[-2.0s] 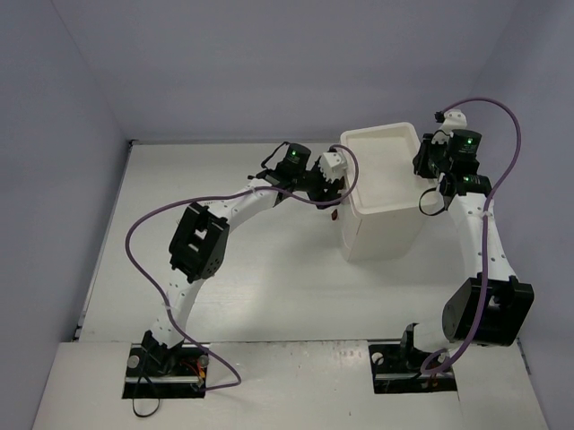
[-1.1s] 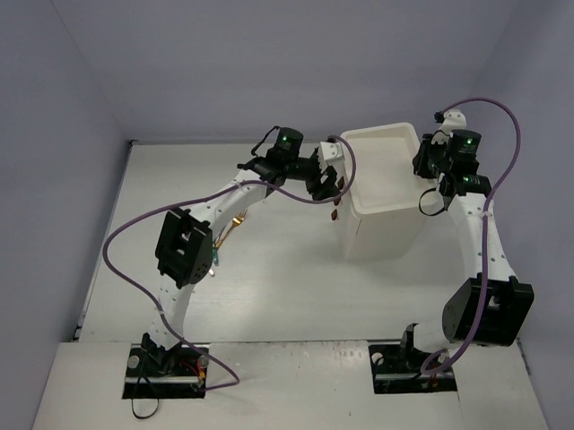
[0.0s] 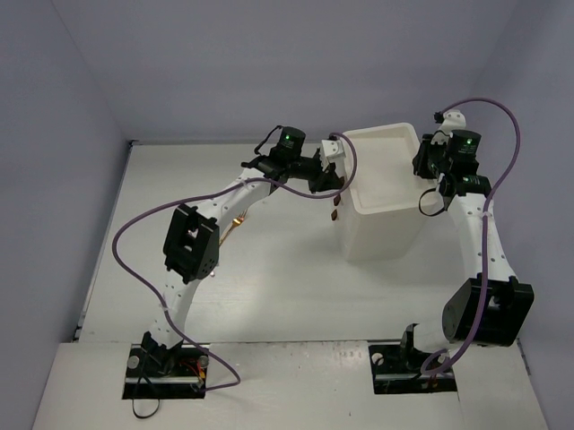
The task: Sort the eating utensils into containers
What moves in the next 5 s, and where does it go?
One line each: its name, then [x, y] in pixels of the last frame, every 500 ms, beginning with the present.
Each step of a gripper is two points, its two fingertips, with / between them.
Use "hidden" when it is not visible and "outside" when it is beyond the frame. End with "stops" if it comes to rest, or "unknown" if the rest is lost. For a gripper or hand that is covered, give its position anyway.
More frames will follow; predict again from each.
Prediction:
pink-handled fork: [199, 250] [199, 250] [199, 250] [199, 250] [199, 250] [199, 250] [199, 250] [199, 235] [268, 171] [322, 175] [325, 190]
white drawer with brown handle: [366, 179] [347, 183] [329, 185] stops
robot's left gripper: [343, 188]/[343, 188] [319, 185]/[319, 185] [300, 192]/[300, 192] [282, 173]/[293, 187] [208, 208]/[230, 210] [187, 246]/[204, 238] [188, 254]/[199, 247] [195, 245]/[196, 245] [265, 159]/[266, 158] [332, 163]/[335, 162] [307, 166]/[321, 162]
robot's right gripper: [413, 162]/[416, 162] [413, 162]/[417, 162] [413, 162]/[416, 162] [400, 161]/[429, 163] [419, 134]/[457, 138] [407, 167]/[446, 168] [401, 182]/[441, 182] [402, 186]/[442, 184] stops

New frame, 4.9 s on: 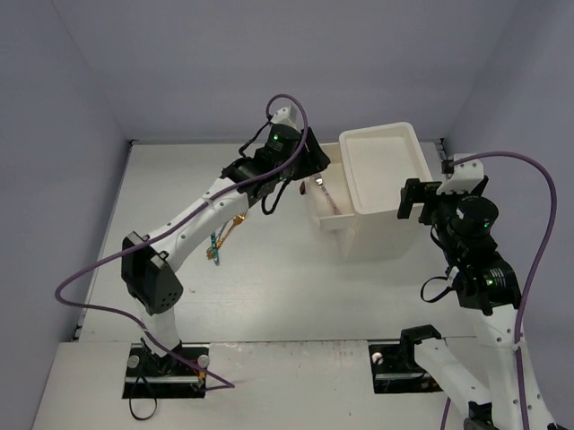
green-handled fork: [213, 233] [213, 233] [213, 233] [213, 233] [223, 208] [278, 172] [332, 175] [321, 190] stops
robot's left gripper: [314, 166]/[328, 162] [213, 202]/[228, 198] [202, 227]/[216, 224] [207, 235]/[215, 233] [212, 224]/[213, 223] [288, 153]/[289, 153] [333, 174]/[336, 173] [294, 173]/[306, 174] [228, 216]/[238, 220] [228, 230]/[236, 233] [234, 231]/[235, 231]
robot's right gripper: [402, 188]/[443, 187] [402, 190]/[443, 188] [400, 190]/[439, 188] [399, 191]/[439, 189] [398, 192]/[438, 190] [397, 192]/[436, 190] [397, 193]/[436, 191] [397, 194]/[436, 192] [394, 195]/[432, 193] [392, 198]/[430, 195] [392, 200]/[429, 197]

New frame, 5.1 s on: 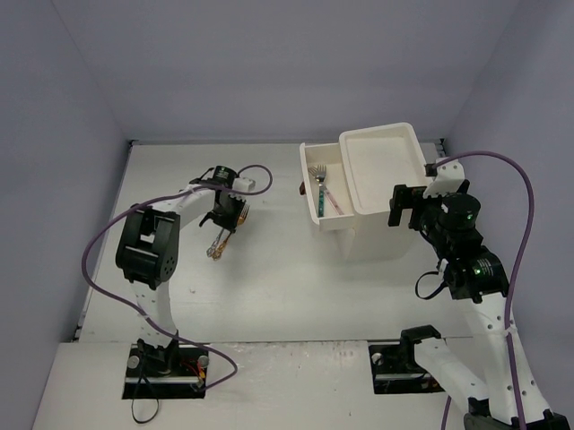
gold fork: [231, 232] [255, 170] [334, 180] [326, 198] [326, 198] [326, 198] [326, 198] [326, 198] [325, 198] stops
silver fork: [223, 228] [223, 228] [223, 228] [223, 228] [223, 228] [223, 228] [225, 223] [278, 155] [330, 165] [324, 182] [324, 184]
robot's left gripper: [235, 231]/[235, 231] [254, 177]/[254, 177] [332, 163]/[334, 162] [318, 165]/[329, 164] [224, 189]/[235, 187] [218, 231]/[229, 232] [223, 226]/[223, 226] [285, 145]/[285, 145] [330, 162]/[333, 161] [315, 145]/[332, 143] [246, 193]/[264, 194]
robot's right gripper: [392, 200]/[429, 197] [392, 200]/[429, 197] [392, 200]/[430, 197] [396, 199]/[434, 197] [394, 200]/[432, 197] [395, 200]/[433, 198] [395, 200]/[434, 198] [394, 200]/[432, 198] [395, 198]/[433, 196] [371, 200]/[402, 189] [338, 210]/[350, 201]

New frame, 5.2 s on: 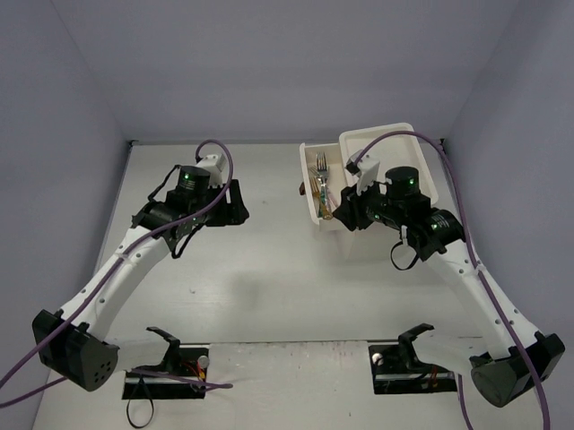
white drawer with brown handle: [328, 185] [328, 185] [328, 185] [328, 185] [327, 184] [328, 185] [328, 185] [331, 186] [347, 183] [362, 178] [364, 178]
robot's left gripper: [228, 214]/[246, 213] [227, 213]/[245, 213] [227, 213]/[245, 213] [227, 214]/[245, 214] [229, 214]/[247, 214] [258, 200]/[273, 203] [283, 183]/[294, 196] [298, 188]/[306, 202] [318, 181]/[323, 195] [338, 181]/[343, 195] [314, 171]/[324, 186]
robot's right gripper: [334, 212]/[340, 207] [329, 215]/[333, 211] [329, 215]/[333, 211] [328, 215]/[332, 212] [328, 206]/[331, 204] [369, 160]/[391, 155] [412, 157]/[434, 158] [412, 160]/[415, 160] [412, 159]/[415, 159] [407, 158]/[410, 158] [389, 155]/[420, 154]

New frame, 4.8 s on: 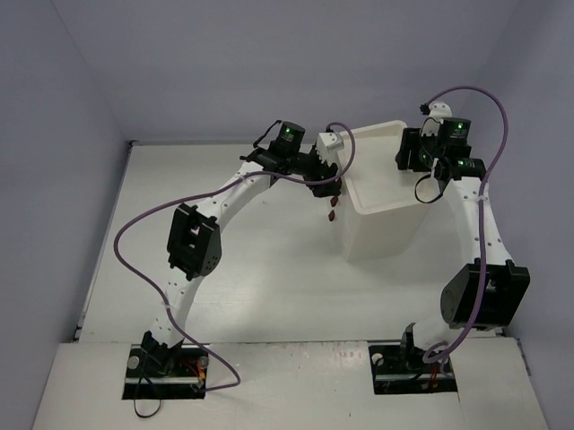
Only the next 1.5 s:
robot's left gripper: [334, 179]/[341, 193] [200, 120]/[234, 136] [107, 206]/[152, 205] [97, 233]/[142, 229]
robot's right gripper: [396, 158]/[412, 157] [421, 138]/[461, 138] [448, 189]/[495, 196] [449, 199]/[494, 209]

